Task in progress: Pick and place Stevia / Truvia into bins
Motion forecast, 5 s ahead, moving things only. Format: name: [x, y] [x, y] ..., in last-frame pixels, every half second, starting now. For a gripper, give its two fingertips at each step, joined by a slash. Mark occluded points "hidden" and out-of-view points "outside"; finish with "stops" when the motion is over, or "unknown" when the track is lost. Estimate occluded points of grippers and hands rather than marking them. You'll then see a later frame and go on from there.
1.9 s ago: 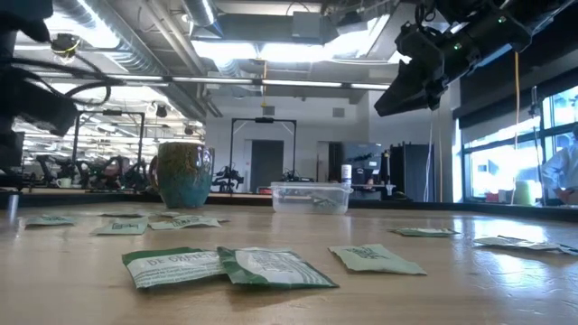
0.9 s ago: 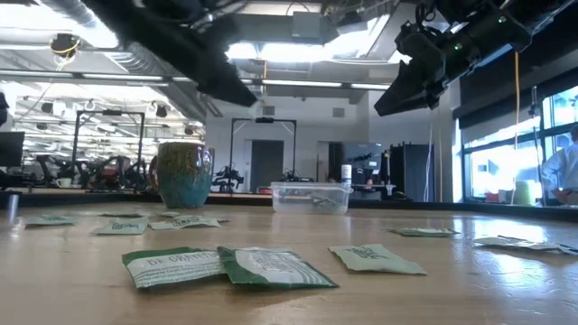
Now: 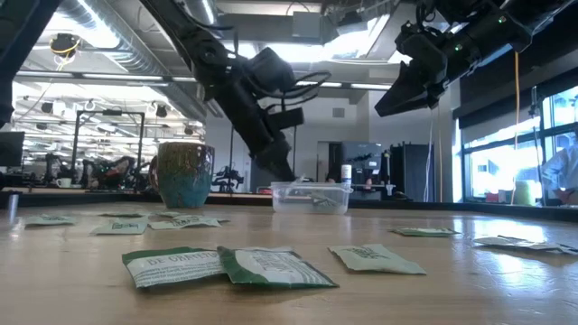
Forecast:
light green sweetener packet: [295, 185] [295, 199] [294, 204] stops
light green sweetener packet: [50, 220] [50, 220] [50, 220] [50, 220] [50, 220] [50, 220] [49, 221] [48, 219] [164, 159] [285, 107] [295, 155]
robot's left gripper: [293, 184]/[293, 185] [289, 170]/[291, 173] [257, 98]/[256, 97] [129, 137]/[124, 134] [71, 182]/[67, 181] [68, 194]/[60, 193] [47, 226]/[40, 227] [45, 223]/[43, 223] [178, 153]/[177, 153] [286, 104]/[286, 104] [288, 164]/[289, 164]

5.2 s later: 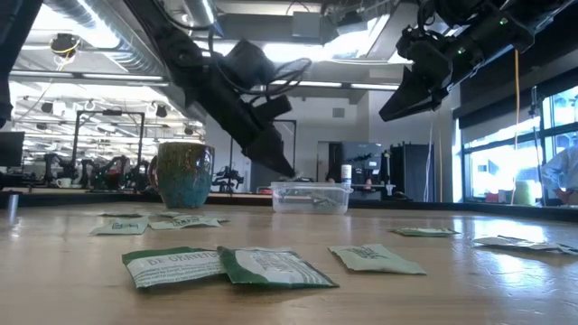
light green sweetener packet: [295, 178] [294, 185] [295, 192] [296, 199] stops
robot's left gripper: [293, 175]/[293, 176] [292, 182]/[292, 182] [293, 160]/[294, 161] [215, 108]/[213, 107] [71, 98]/[62, 93] outside outside outside outside outside [193, 133]/[192, 133]

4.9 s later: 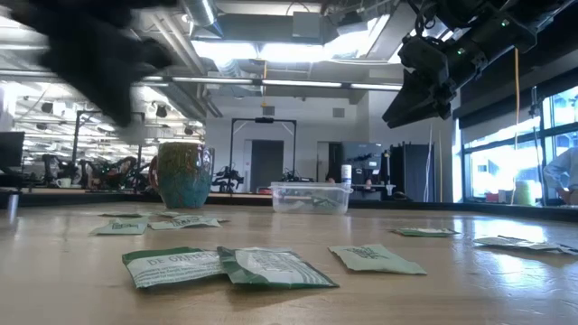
light green sweetener packet: [132, 131] [291, 130] [304, 178] [303, 190] [303, 198] stops
robot's left gripper: [137, 136]/[137, 136] [294, 130]/[294, 130] [305, 175]/[305, 175] [300, 178]/[301, 180] [295, 134]/[295, 136] [164, 78]/[155, 71] outside outside outside outside outside

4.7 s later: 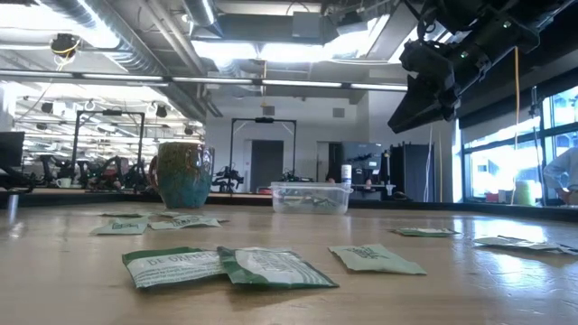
light green sweetener packet: hidden hidden hidden hidden hidden hidden [25, 169] [201, 150] [293, 157] [303, 178] [302, 192]
robot's left gripper: outside outside outside outside outside outside outside [214, 156]/[214, 156] [301, 146]/[301, 146] [302, 178]/[302, 178] [295, 169]/[297, 170]

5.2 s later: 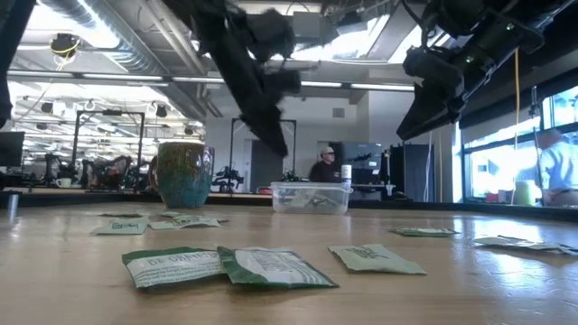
light green sweetener packet: [201, 218] [201, 218] [201, 218] [200, 218] [202, 215] [248, 188] [310, 164] [306, 183] [305, 193] stops
robot's left gripper: [284, 155]/[285, 155] [221, 159]/[218, 158] [209, 203]/[204, 204] [205, 222]/[201, 223] [200, 227]/[199, 227] [269, 177]/[269, 177] [314, 156]/[314, 156] [308, 183]/[308, 183] [305, 178]/[307, 179] [285, 143]/[285, 142] [207, 142]/[205, 141]

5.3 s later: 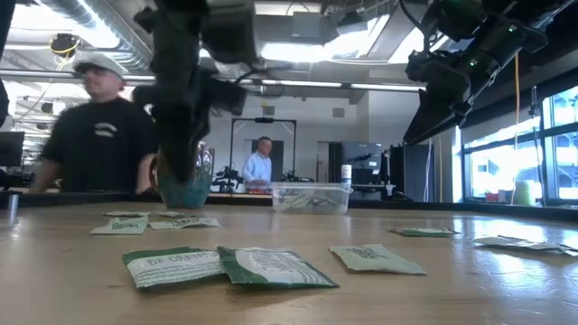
light green sweetener packet: [170, 214] [170, 214] [167, 213] [210, 181] [290, 141] [306, 163] [303, 192] stops
robot's left gripper: [185, 183]/[182, 184] [173, 211]/[171, 212] [169, 216]/[169, 216] [199, 190]/[199, 190] [304, 121]/[304, 121] [308, 171]/[308, 171] [301, 169]/[303, 169] [216, 127]/[216, 125] [136, 178]/[135, 178] [120, 202]/[118, 203] [110, 220]/[109, 220]

